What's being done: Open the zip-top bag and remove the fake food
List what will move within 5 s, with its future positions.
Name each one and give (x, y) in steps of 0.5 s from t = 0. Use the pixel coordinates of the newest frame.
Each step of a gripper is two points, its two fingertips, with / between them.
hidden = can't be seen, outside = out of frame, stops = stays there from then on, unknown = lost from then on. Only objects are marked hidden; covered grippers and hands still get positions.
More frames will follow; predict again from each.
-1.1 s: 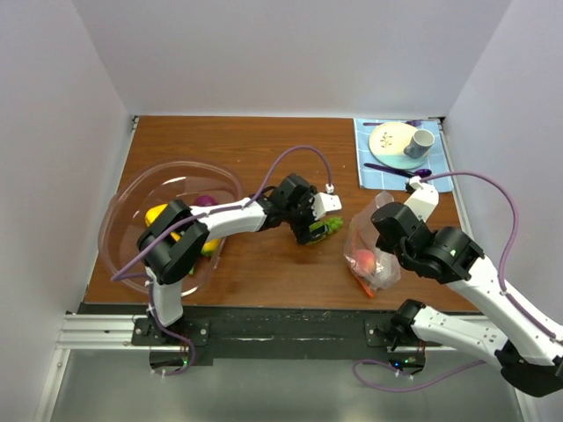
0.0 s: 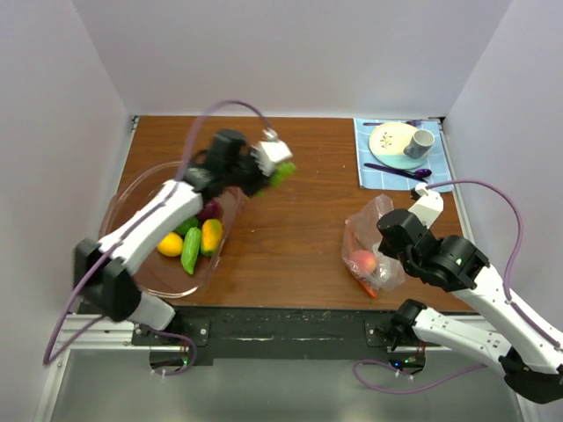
green grape bunch: (274, 178) (216, 197) (209, 219) (209, 219) hidden (209, 219) hidden hidden hidden hidden hidden
pink peach: (363, 262) (348, 250) (321, 240) (327, 258) (377, 287) (423, 289) (441, 285) (442, 285) (442, 285) (442, 285) hidden
clear zip-top bag with orange seal: (373, 245) (355, 231) (327, 213) (325, 210) (348, 204) (403, 235) (423, 247) (411, 238) (393, 223) (388, 221) (388, 221)
robot's left gripper: (265, 178)/(269, 185) (197, 196)/(218, 216) (231, 193)/(246, 216) (255, 207)/(266, 230) (310, 231)/(311, 260) (352, 244)/(348, 273) (338, 229)/(340, 255) (319, 217)/(323, 241) (316, 217)/(319, 241) (313, 217)/(316, 242) (306, 220)/(309, 246)
robot's right gripper: (386, 236)/(386, 236) (368, 224)/(368, 224) (337, 172)/(337, 172) (317, 170)/(317, 170) (381, 171)/(381, 171) (443, 192)/(443, 192) (422, 223)/(453, 240) (447, 187)/(479, 215) (449, 221)/(476, 252) (423, 242)/(443, 269) (433, 249)/(441, 279)

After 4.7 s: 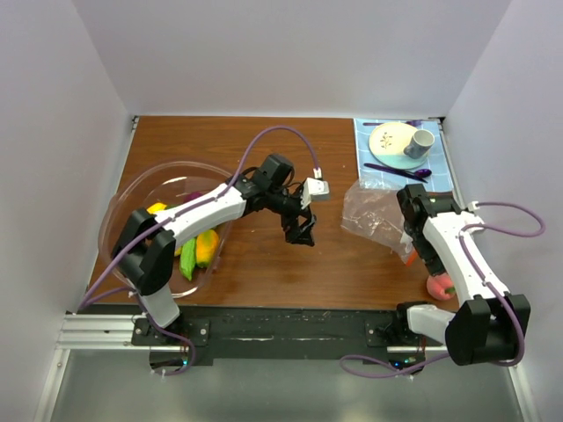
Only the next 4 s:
pink peach: (442, 285) hidden hidden hidden hidden (417, 201) (346, 180) (241, 187) (207, 214)
robot's left gripper: (311, 218)/(314, 243) (302, 220)/(305, 246) (296, 214)/(300, 241) (289, 210)/(292, 241) (288, 208)/(291, 239) (276, 186)/(284, 217) (133, 125)/(162, 136) (77, 176)/(112, 180) (83, 205)/(115, 212)
robot's right gripper: (426, 244)/(442, 272) (435, 257)/(440, 285) (441, 263)/(441, 290) (447, 271)/(447, 292) (447, 276)/(448, 285) (452, 229)/(461, 245) (349, 162)/(369, 169) (227, 185)/(246, 182) (194, 215)/(210, 210)

